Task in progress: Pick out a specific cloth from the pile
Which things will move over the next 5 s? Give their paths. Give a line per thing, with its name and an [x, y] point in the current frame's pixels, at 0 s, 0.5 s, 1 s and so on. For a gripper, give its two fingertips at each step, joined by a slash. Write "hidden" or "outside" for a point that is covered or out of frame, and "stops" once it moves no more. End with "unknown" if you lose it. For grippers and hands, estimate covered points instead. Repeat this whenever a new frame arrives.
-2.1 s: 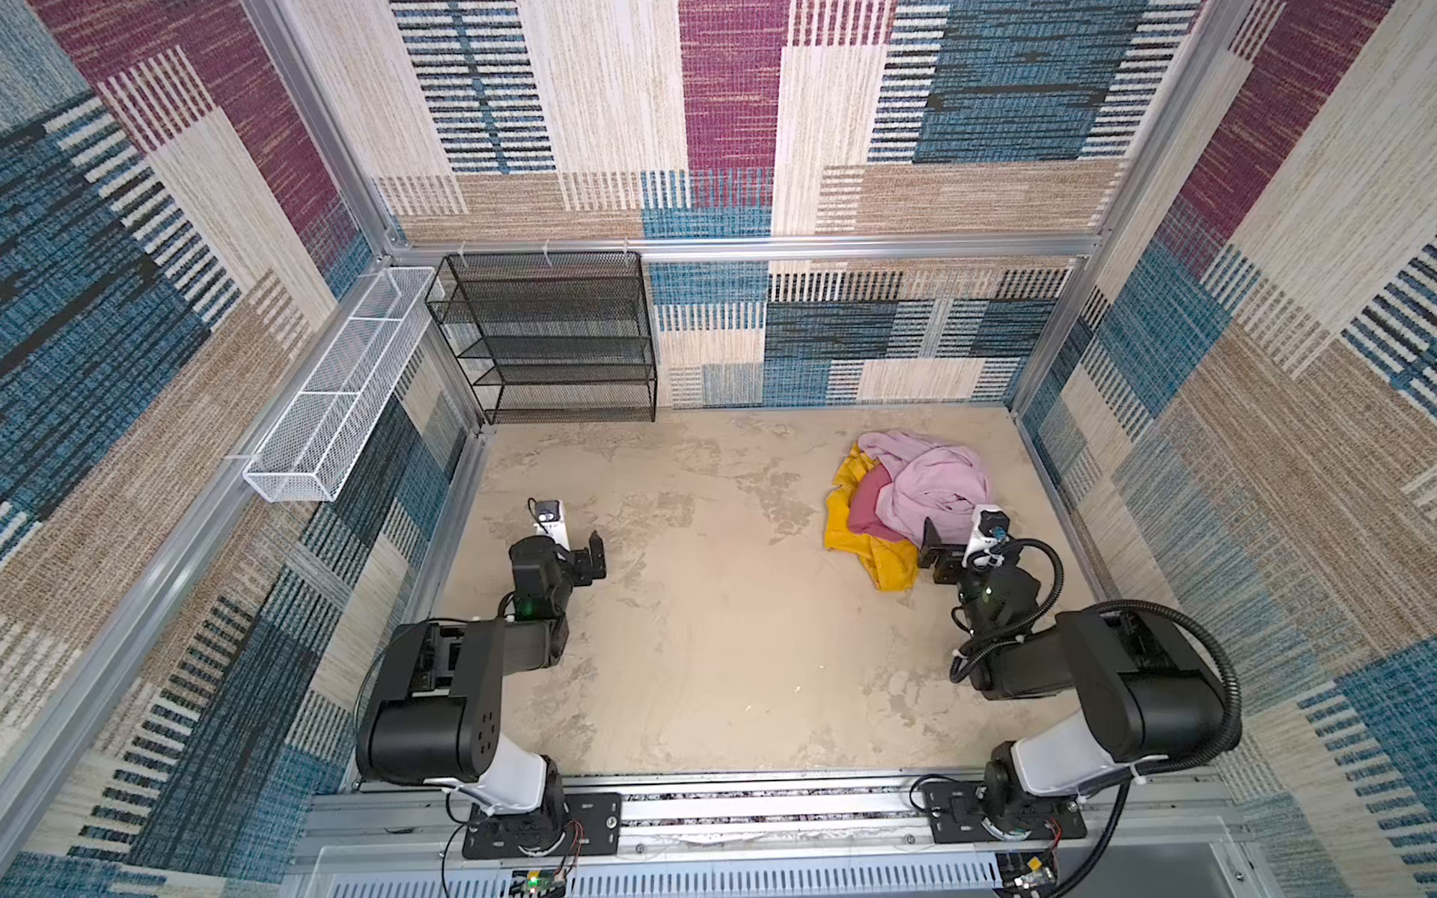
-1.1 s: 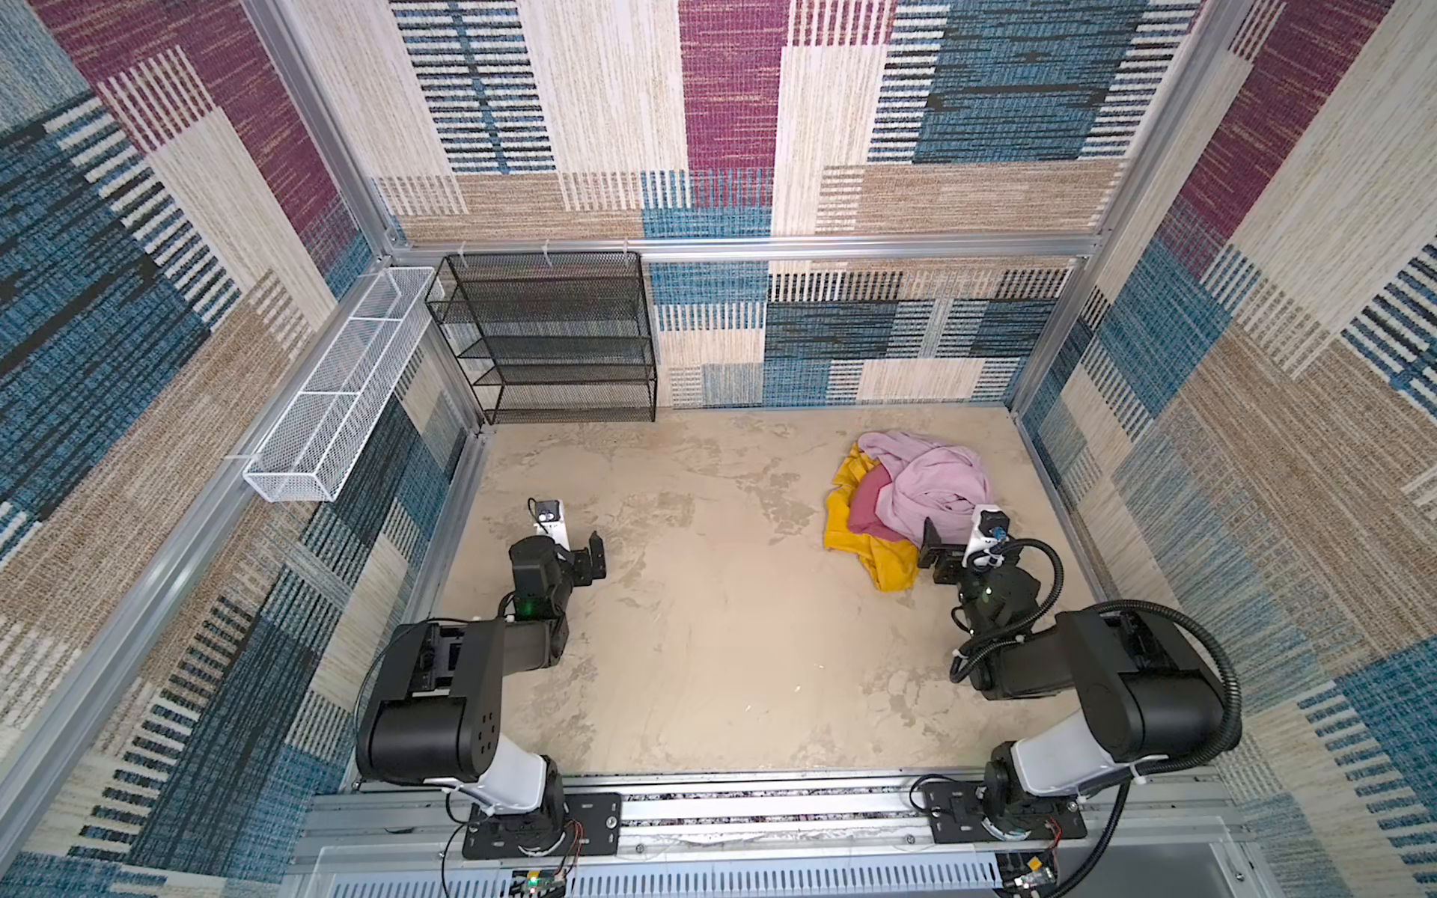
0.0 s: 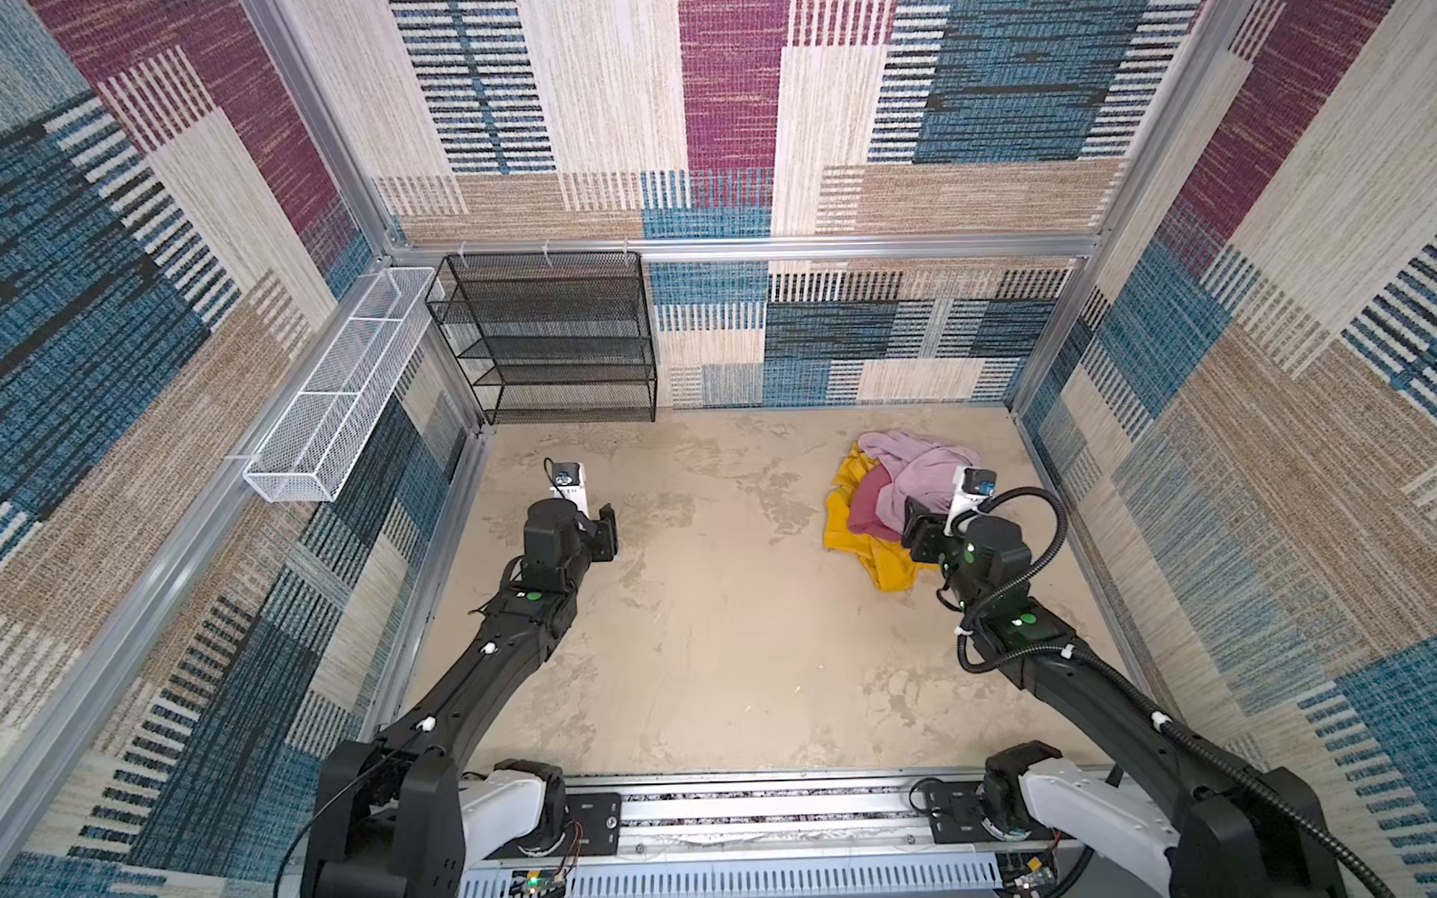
yellow printed T-shirt: [867, 525] [867, 525] [867, 525] [867, 524] [864, 518] [859, 506] [873, 487] [885, 471] [884, 458] [882, 440] [875, 406]
light pink cloth: [932, 487] [932, 487] [932, 487] [932, 487] [932, 486] [934, 482] [936, 474] hidden [965, 503] [970, 521] [969, 521]
dark red cloth: [885, 505] [885, 505] [885, 505] [885, 505] [883, 500] [881, 487] [898, 470] [924, 479] [934, 508] [925, 502] [923, 501]
robot's left gripper: [571, 509]/[608, 507] [608, 528]/[643, 529] [611, 533]/[646, 534] [611, 539]/[646, 540] [611, 539]/[646, 539] [609, 537]/[644, 537] [604, 534]/[639, 534] [604, 534]/[638, 534] [603, 537]/[637, 537] [602, 534]/[637, 534] [598, 522]/[632, 521]
robot's right gripper: [908, 500]/[950, 503] [872, 550]/[906, 553] [859, 555]/[892, 557] [859, 553]/[889, 556] [871, 550]/[882, 552] [874, 519]/[877, 520] [892, 477]/[896, 477] [908, 448]/[911, 448] [918, 409]/[921, 410] [921, 374]/[925, 374] [910, 327]/[913, 327]

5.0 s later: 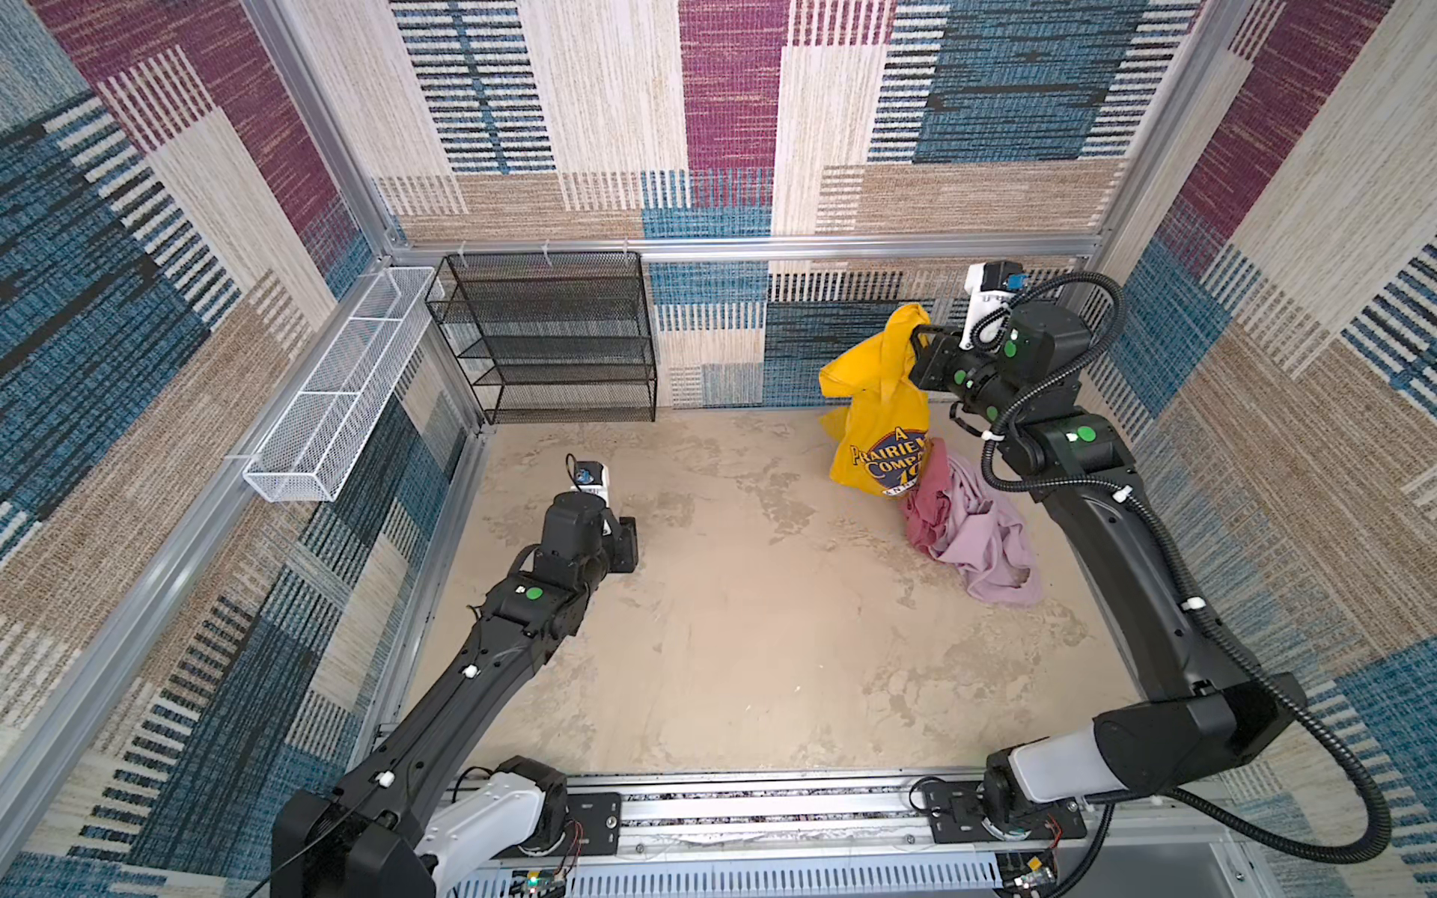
yellow printed T-shirt: [878, 406] [840, 406] [781, 430] [698, 466] [645, 516] [640, 554] [644, 566] stops
dark red cloth: [925, 501] [894, 510] [886, 505] stops
robot's left gripper: [598, 522]/[633, 522] [589, 522]/[623, 521] [576, 512]/[611, 508] [550, 523]/[587, 517] [533, 534]/[571, 527] [528, 547]/[566, 540] [552, 557]/[586, 552] [581, 557]/[612, 552] [660, 552]/[690, 552] [730, 542]/[760, 546] [733, 545]/[762, 549]
robot's right gripper: [912, 329]/[915, 329] [883, 290]/[886, 289] [796, 287]/[798, 286] [679, 314]/[680, 312] [588, 400]/[589, 398] [579, 487]/[581, 486] [609, 541]/[632, 531] [638, 519]/[665, 506] [762, 495]/[794, 490] [810, 510]/[844, 510] [816, 512]/[850, 512]

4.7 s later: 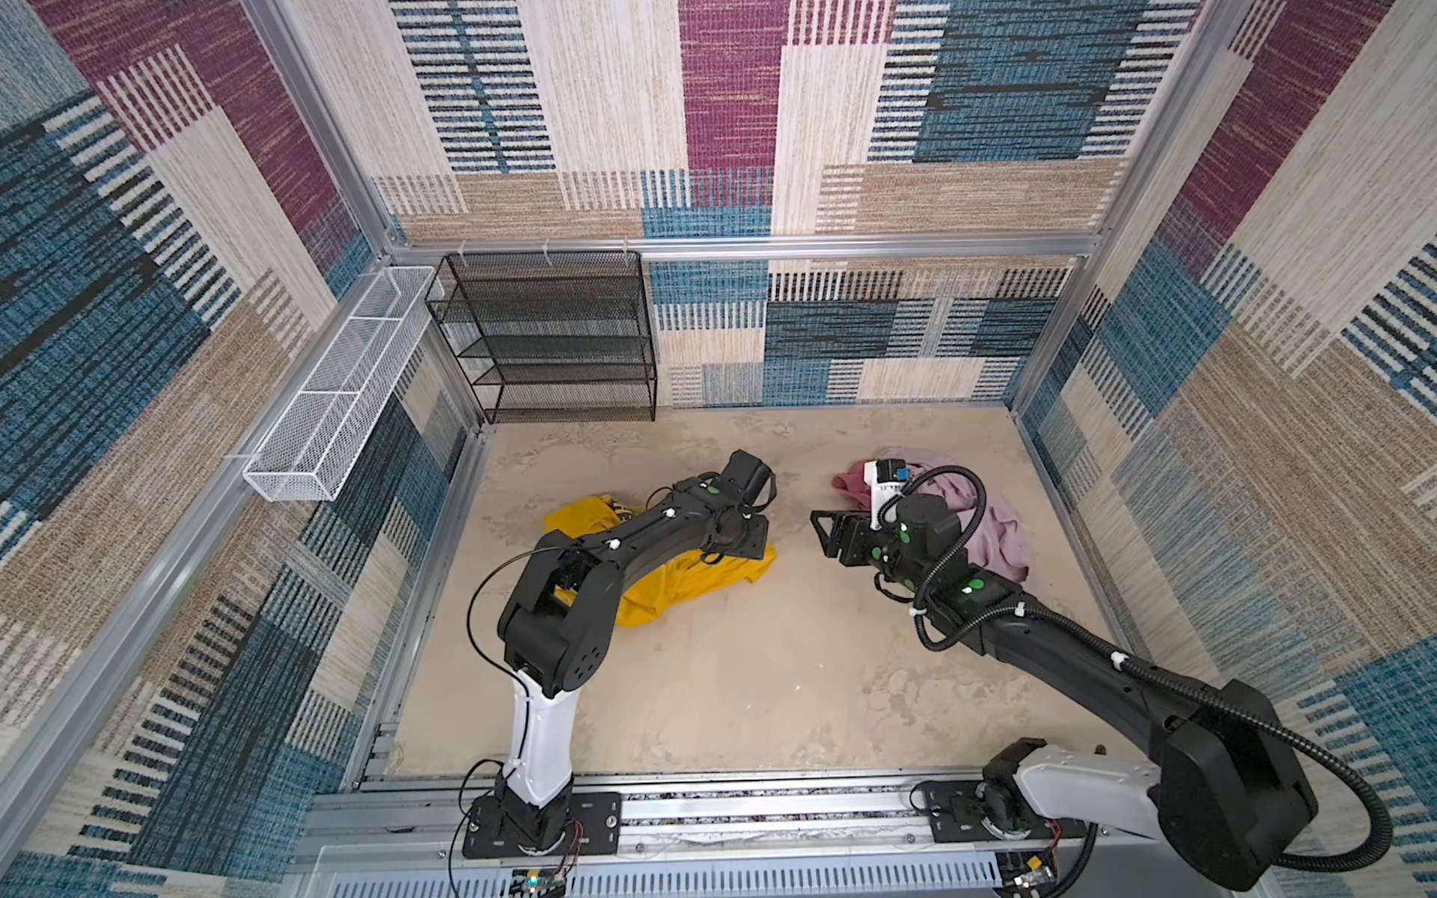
yellow printed T-shirt: [644, 566] [644, 566] [644, 566] [658, 568] [643, 564] [615, 569] [599, 576] stops
robot's left gripper: [731, 542]/[761, 546] [741, 550]/[747, 551] [741, 534]/[742, 535] [729, 502]/[729, 502] [668, 494]/[668, 494] [592, 511]/[593, 510] [552, 551]/[552, 551] [549, 564]/[550, 564] [552, 568]/[557, 565] [535, 584]/[555, 571] [556, 637]/[574, 626]
robot's right gripper: [813, 516]/[847, 515] [817, 508]/[851, 509] [818, 507]/[853, 508] [821, 504]/[855, 504] [815, 499]/[848, 501] [811, 500]/[843, 501] [804, 501]/[834, 502] [799, 505]/[830, 506] [799, 500]/[830, 502] [793, 495]/[822, 495] [782, 493]/[810, 490]

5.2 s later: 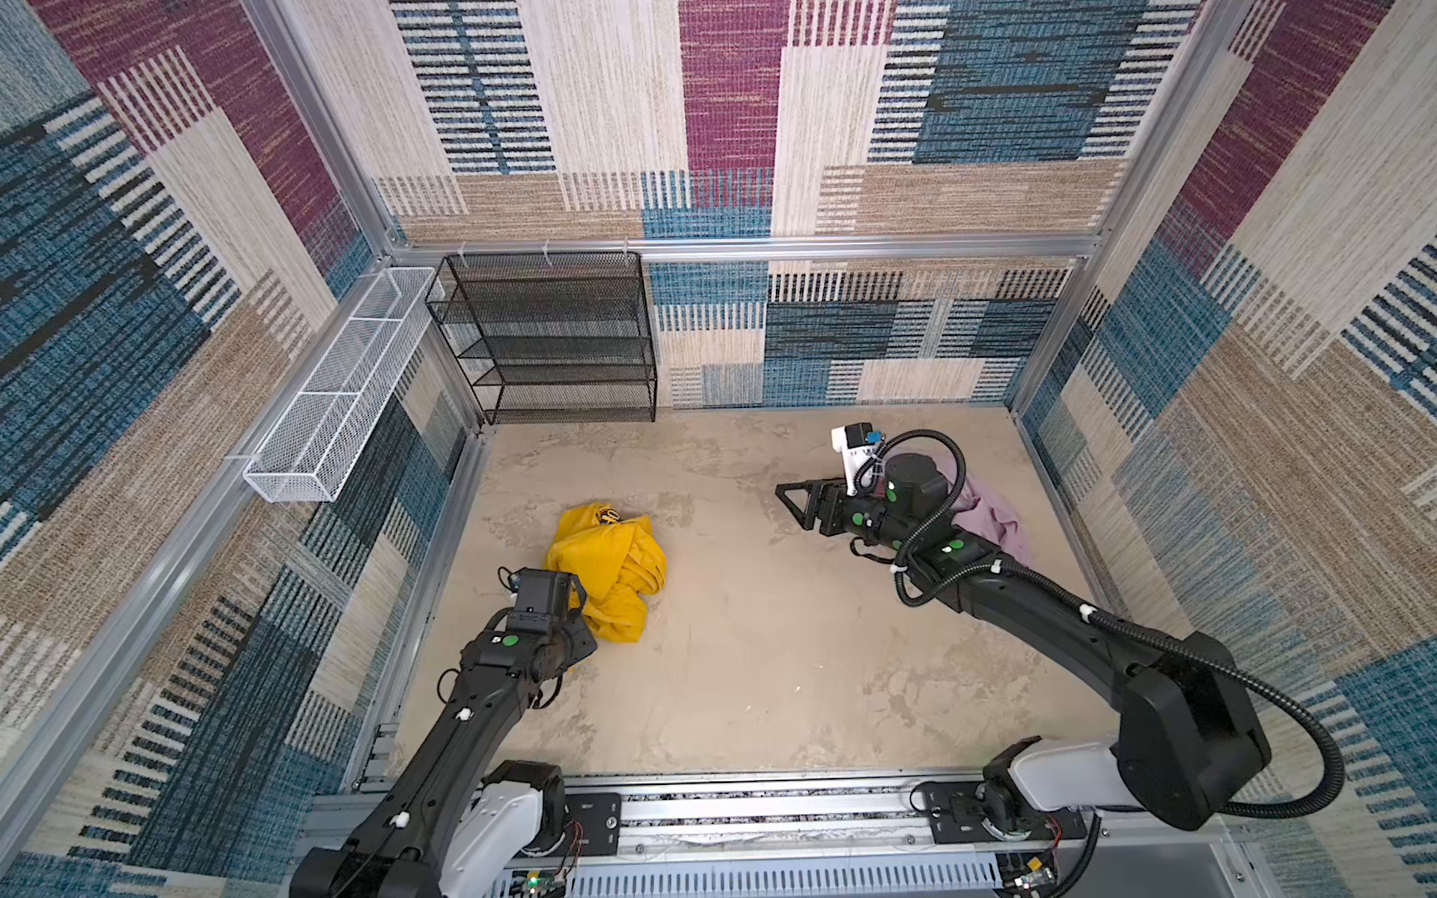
yellow printed T-shirt: [602, 577] [602, 577] [602, 577] [603, 575] [606, 571] [613, 559] [625, 538] [643, 535] stops
robot's left gripper: [559, 648]/[580, 636] [563, 659]/[585, 647] [565, 655]/[587, 644] [566, 647]/[589, 636] [583, 640]/[584, 640] [590, 590]/[590, 590] [598, 520]/[598, 520] [655, 484]/[655, 484] [681, 512]/[681, 512] [673, 491]/[678, 491] [648, 481]/[668, 479]
robot's right gripper: [777, 489]/[805, 485] [774, 486]/[800, 483] [773, 486]/[799, 484] [772, 484]/[798, 481] [769, 473]/[795, 468] [763, 468]/[789, 462] [764, 473]/[789, 468] [764, 483]/[788, 478] [778, 473]/[804, 467] [801, 467]/[832, 461] [829, 463]/[864, 460]

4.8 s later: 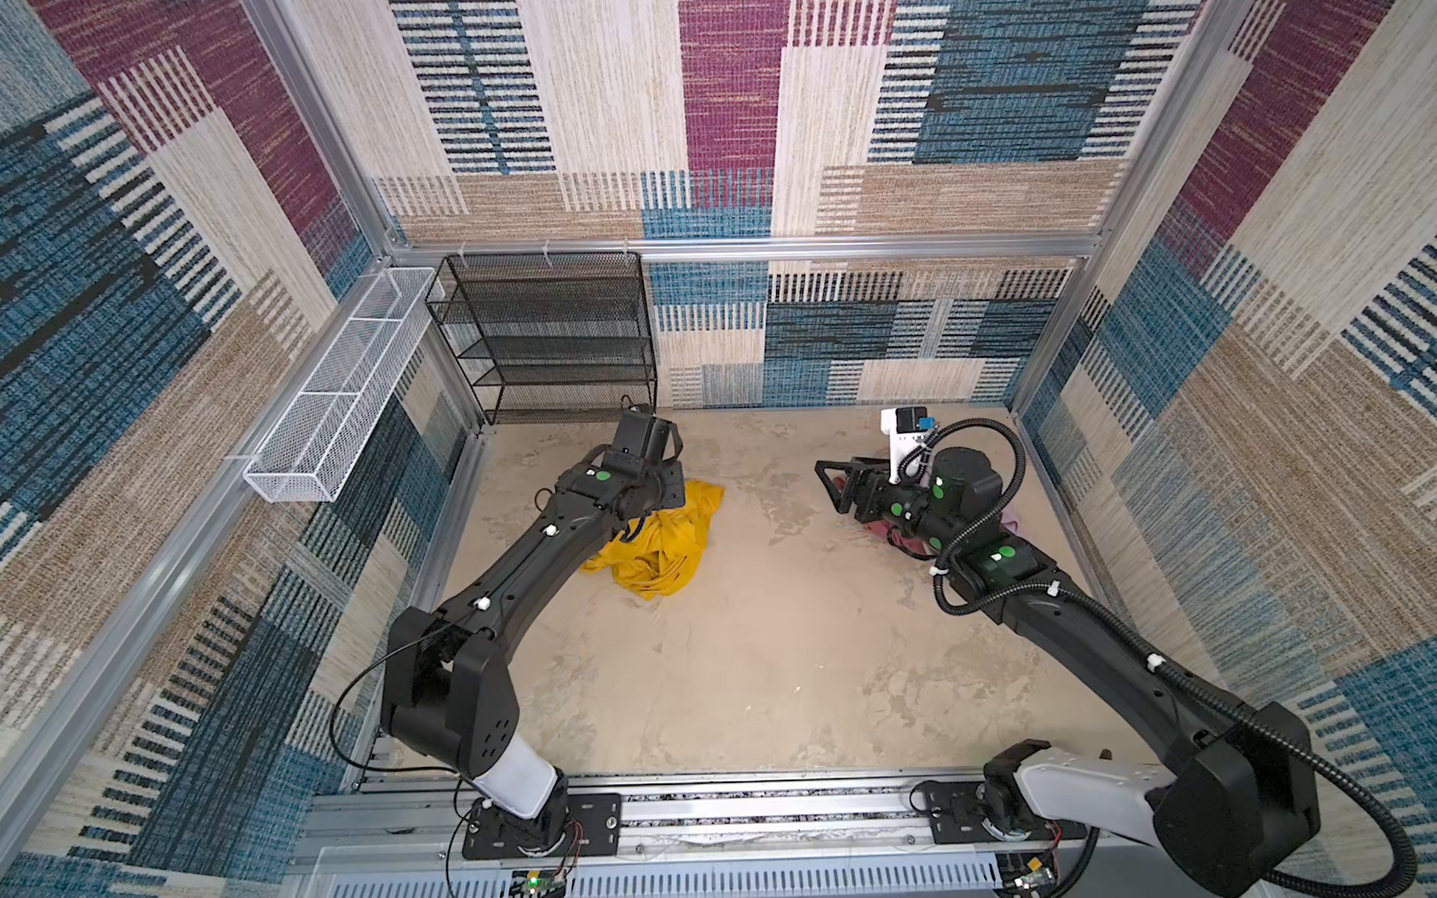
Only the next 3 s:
robot's left gripper: [655, 484]/[673, 482] [613, 495]/[653, 491] [554, 535]/[594, 526] [541, 555]/[581, 550] [558, 552]/[596, 552] [549, 536]/[587, 534] [548, 537]/[590, 535]
robot's right gripper: [818, 465]/[851, 461] [857, 456]/[904, 456] [914, 479]/[972, 486] [935, 512]/[994, 522] stops

